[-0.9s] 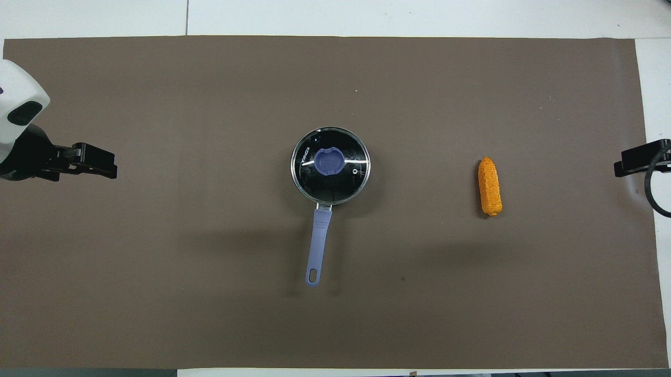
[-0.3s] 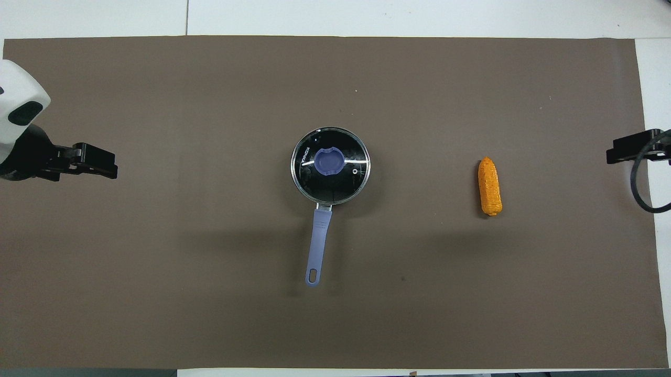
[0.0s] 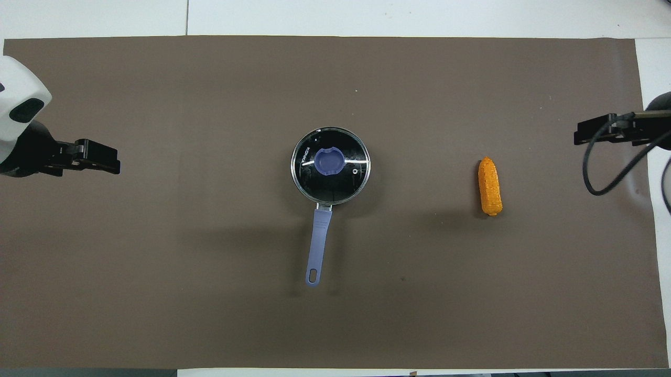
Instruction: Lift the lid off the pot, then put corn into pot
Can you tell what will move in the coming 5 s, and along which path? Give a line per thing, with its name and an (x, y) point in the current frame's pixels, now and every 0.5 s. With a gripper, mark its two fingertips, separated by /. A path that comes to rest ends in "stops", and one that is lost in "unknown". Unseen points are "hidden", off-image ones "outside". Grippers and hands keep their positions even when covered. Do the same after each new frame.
orange corn cob: (490, 186) (490, 186) (490, 186) (490, 186) (490, 186) (489, 185) (501, 162) (495, 159) (492, 158) (493, 154) (475, 146)
robot's left gripper: (112, 165)/(58, 168) (223, 155)/(173, 156) (328, 150)/(284, 154) (342, 148)/(300, 154) (352, 150)/(311, 157) (346, 152)/(305, 157) (345, 152)/(305, 157) (342, 154)/(304, 158) (341, 156)/(312, 159) stops
robot's right gripper: (632, 138)/(577, 137) (550, 140)/(505, 135) (509, 176)/(470, 172) (504, 185)/(467, 186) (507, 184)/(477, 184) (496, 183)/(481, 183) (510, 159)/(494, 159) (501, 155)/(484, 156) (501, 153)/(484, 154) (502, 151)/(484, 153) (490, 141)/(473, 143)

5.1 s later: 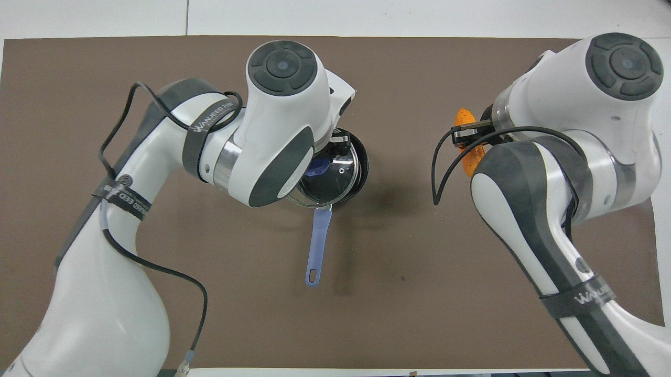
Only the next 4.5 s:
glass lid with blue knob: (320, 169) (215, 138) (121, 141) (124, 162) (132, 171) stops
orange corn cob: (470, 143) (375, 135) (315, 150) (322, 160) (321, 169) stops
robot's left gripper: (327, 154)/(296, 159) (226, 128)/(194, 131) (123, 134)/(94, 134) (127, 155)/(101, 154) (134, 164)/(109, 164) (137, 158)/(100, 157) (126, 138)/(82, 135) (113, 154)/(63, 151) (99, 168)/(47, 166) (102, 176)/(48, 176)
robot's right gripper: (479, 140)/(461, 142) (386, 135)/(368, 136) (319, 149)/(302, 150) (329, 152)/(314, 154) (330, 158)/(299, 163) (414, 138)/(368, 139) (568, 153)/(510, 154) (623, 162)/(564, 160) (631, 170)/(572, 167) (638, 178)/(579, 175)

